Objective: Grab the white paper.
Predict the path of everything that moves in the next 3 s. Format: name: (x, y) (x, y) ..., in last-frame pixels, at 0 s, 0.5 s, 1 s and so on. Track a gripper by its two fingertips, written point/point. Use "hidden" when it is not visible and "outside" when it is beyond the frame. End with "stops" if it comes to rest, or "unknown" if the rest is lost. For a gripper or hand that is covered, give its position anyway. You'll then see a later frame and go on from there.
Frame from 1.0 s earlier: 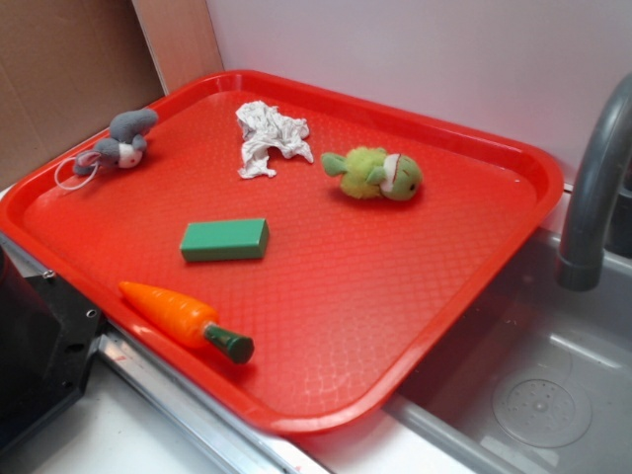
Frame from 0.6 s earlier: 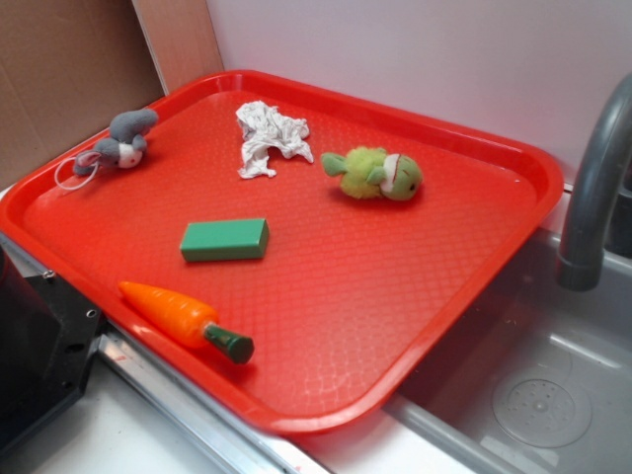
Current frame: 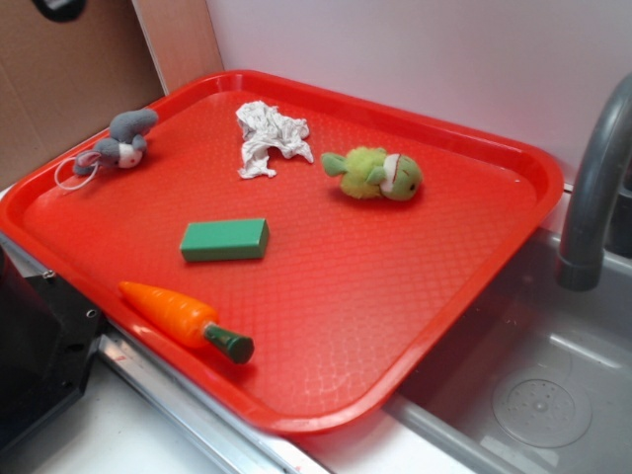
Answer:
crumpled white paper: (272, 137) (272, 137) (272, 137) (271, 138) (271, 138) (262, 130) (247, 118)
robot's right gripper: outside/(87, 0) (159, 17)/(175, 47) (223, 55)/(234, 89) (263, 101)/(268, 137) (276, 120)/(278, 149) (277, 126)/(278, 142) (252, 106)/(259, 119)

